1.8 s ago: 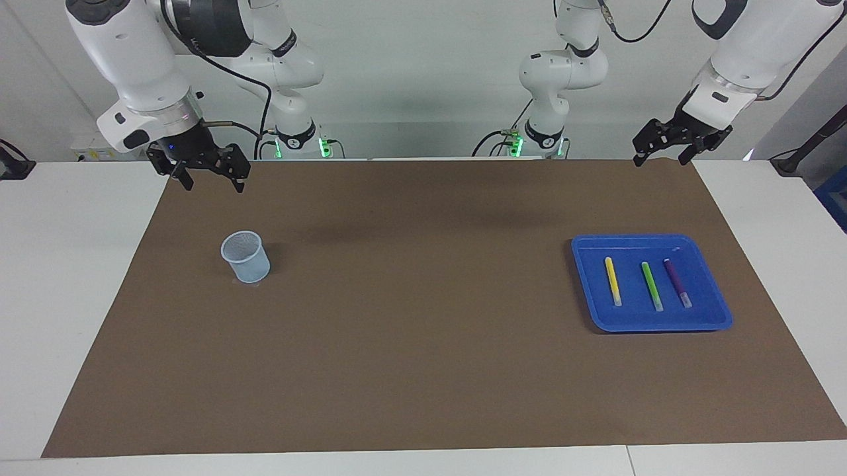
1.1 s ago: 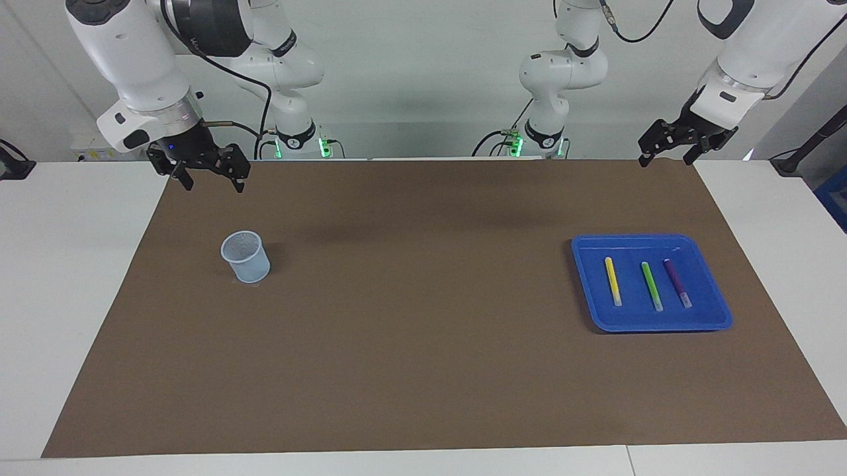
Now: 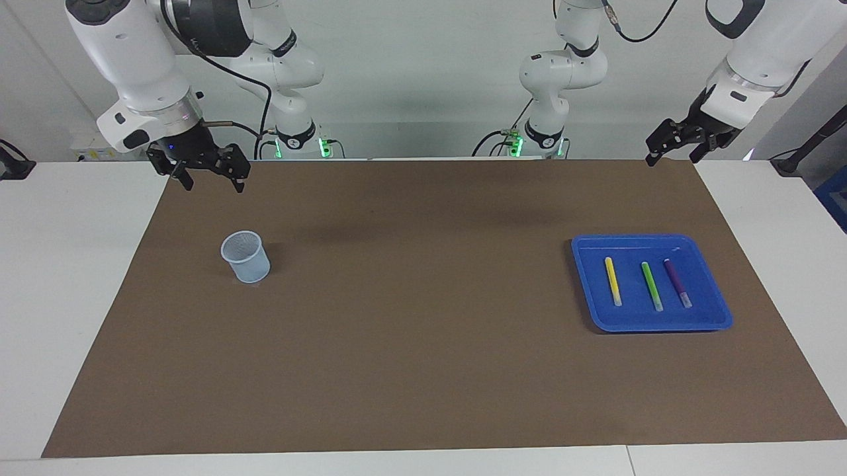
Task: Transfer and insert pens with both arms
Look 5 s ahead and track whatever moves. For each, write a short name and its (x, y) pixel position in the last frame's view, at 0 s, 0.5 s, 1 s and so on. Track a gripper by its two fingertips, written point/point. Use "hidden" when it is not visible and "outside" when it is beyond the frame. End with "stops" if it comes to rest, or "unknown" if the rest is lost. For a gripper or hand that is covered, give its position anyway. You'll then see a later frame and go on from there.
robot's left gripper: (652, 162)/(693, 158) (651, 163)/(691, 160) (638, 172)/(677, 169) (625, 192)/(662, 190) (614, 230)/(649, 229) (607, 261)/(638, 260) (602, 279)/(633, 278) (604, 287)/(631, 286) (612, 293)/(618, 293) (611, 293)/(617, 293) (614, 286)/(620, 285)
robot's right gripper: (191, 187)/(239, 189) (191, 187)/(239, 189) (191, 187)/(239, 189) (193, 187)/(241, 189) (198, 188)/(245, 190) (216, 190)/(263, 189) (225, 192)/(272, 190) (239, 191)/(285, 187) (243, 191)/(288, 185) (257, 196)/(302, 188) (289, 206)/(330, 195)

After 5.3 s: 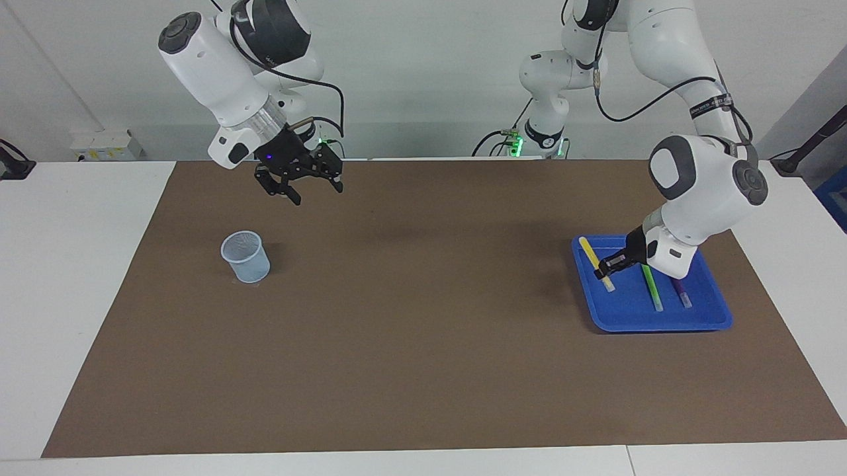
yellow pen: (597, 264) (559, 230) (524, 208) (499, 197) (489, 190) (485, 189) (484, 189) (479, 192) (439, 202) (334, 215) (260, 225)
robot's left gripper: (595, 273)/(599, 271) (561, 236)/(563, 231) (524, 218)/(524, 212) (504, 207)/(504, 201) (491, 200)/(492, 193) (490, 200)/(490, 193) (490, 199)/(490, 193) (487, 200)/(487, 194) (486, 211)/(485, 179) (512, 225)/(512, 193) (559, 228)/(571, 209)
robot's right gripper: (304, 201)/(342, 190) (345, 195)/(380, 187) (397, 181)/(433, 172) (435, 180)/(471, 167) (457, 190)/(494, 177) (462, 189)/(490, 180) (466, 191)/(483, 185) (471, 190)/(478, 187) (440, 203)/(447, 200) (325, 220)/(333, 217) (245, 228)/(253, 225)

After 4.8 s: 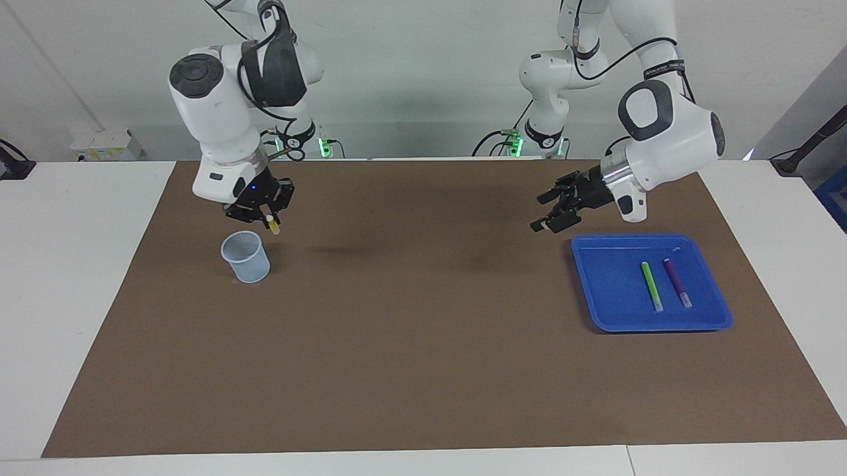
yellow pen: (270, 219) (248, 231) (240, 242) (244, 253) stops
green pen: (651, 286) (651, 286) (651, 286) (651, 286) (651, 286) (651, 286) (650, 287) (649, 284) (632, 265) (596, 237) (534, 206)
robot's left gripper: (535, 228)/(540, 203) (587, 227)/(609, 217) (625, 237)/(660, 237) (633, 257)/(668, 259) (639, 281)/(673, 281) (637, 294)/(669, 294) (647, 299)/(660, 299) (649, 298)/(656, 298) (642, 284)/(648, 284) (600, 251)/(604, 248) (542, 220)/(543, 215)
robot's right gripper: (265, 226)/(273, 223) (239, 236)/(247, 232) (237, 245)/(248, 240) (221, 250)/(260, 230) (245, 248)/(284, 230) (281, 241)/(320, 226) (306, 234)/(344, 220) (333, 226)/(369, 214) (355, 222)/(389, 213) (367, 219)/(401, 212) (370, 219)/(404, 211)

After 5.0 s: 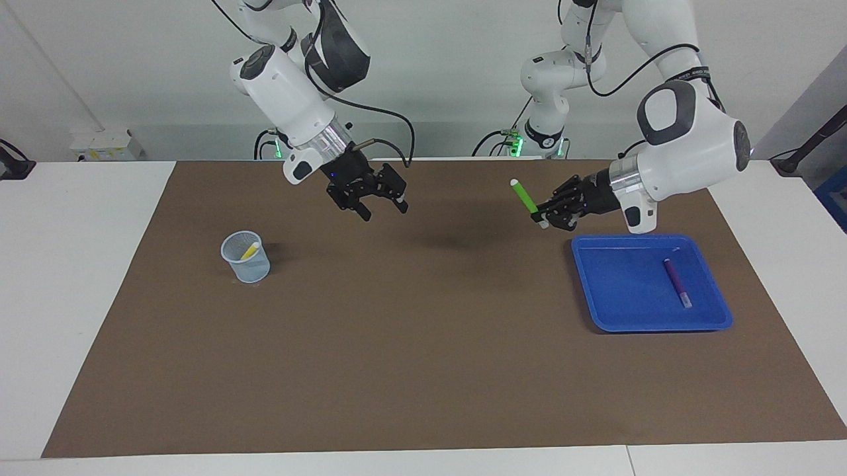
green pen: (529, 204) (502, 196) (486, 193) (479, 191) (477, 190) (476, 190) (468, 194) (421, 207) (315, 211) (244, 221) (228, 232)
robot's left gripper: (537, 219)/(539, 214) (505, 207)/(505, 201) (487, 205)/(487, 198) (483, 200)/(482, 193) (481, 200)/(481, 193) (479, 199)/(478, 192) (478, 200)/(478, 192) (495, 210)/(487, 174) (538, 222)/(536, 193) (589, 220)/(600, 204) (629, 221)/(655, 213)
robot's right gripper: (370, 219)/(405, 211) (384, 196)/(420, 186) (426, 171)/(466, 159) (437, 185)/(476, 173) (448, 187)/(477, 178) (458, 187)/(469, 184) (459, 187)/(466, 185) (409, 209)/(416, 207) (306, 215)/(314, 213) (220, 223)/(228, 219) (222, 235)/(230, 232)

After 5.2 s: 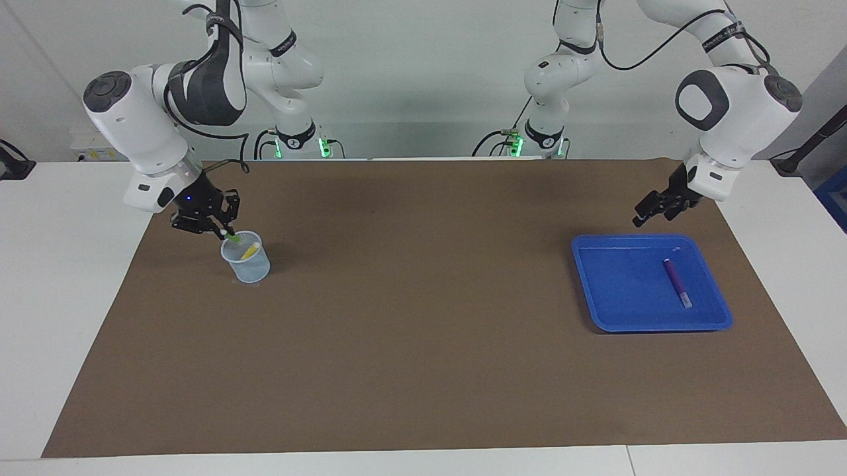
green pen: (230, 234) (238, 240) (248, 253) stops
purple pen: (678, 283) (678, 283) (678, 283) (678, 283) (676, 283) (671, 280) (667, 273) (633, 250) (574, 214) (540, 200) (497, 193)
robot's left gripper: (637, 224)/(666, 217) (650, 252)/(682, 247) (662, 281)/(695, 277) (663, 290)/(696, 287) (666, 295)/(691, 292) (674, 296)/(680, 295) (671, 287)/(676, 286) (634, 260)/(638, 257) (582, 228)/(583, 223) (544, 212)/(544, 205) (503, 203)/(503, 196)
robot's right gripper: (223, 237)/(231, 234) (231, 242)/(240, 239) (216, 243)/(253, 229) (263, 234)/(301, 218) (304, 226)/(341, 213) (319, 219)/(356, 206) (356, 216)/(392, 205) (358, 216)/(393, 206) (377, 207)/(409, 201) (406, 186)/(438, 178) (457, 180)/(490, 170)

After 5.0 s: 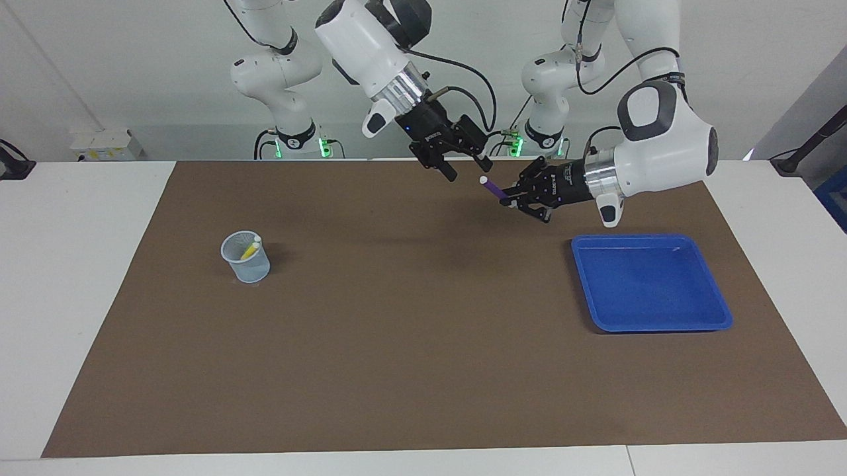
purple pen: (498, 193) (488, 191) (484, 191) (481, 192) (450, 203) (335, 218) (246, 234) (242, 243) (244, 254) (246, 263) (246, 263)
robot's left gripper: (505, 203)/(505, 196) (494, 202)/(494, 195) (491, 201)/(491, 194) (490, 201)/(489, 194) (495, 210)/(494, 182) (535, 228)/(537, 195) (597, 233)/(614, 210) (646, 228)/(680, 219) (665, 211)/(702, 204) (684, 198)/(722, 190) (685, 189)/(724, 182)
robot's right gripper: (455, 179)/(488, 169) (457, 192)/(494, 182) (466, 195)/(488, 188) (474, 193)/(482, 190) (443, 206)/(451, 204) (308, 227)/(317, 224) (246, 241)/(254, 237) (239, 247)/(246, 242) (228, 252)/(252, 238) (200, 214)/(244, 195) (210, 193)/(257, 178)

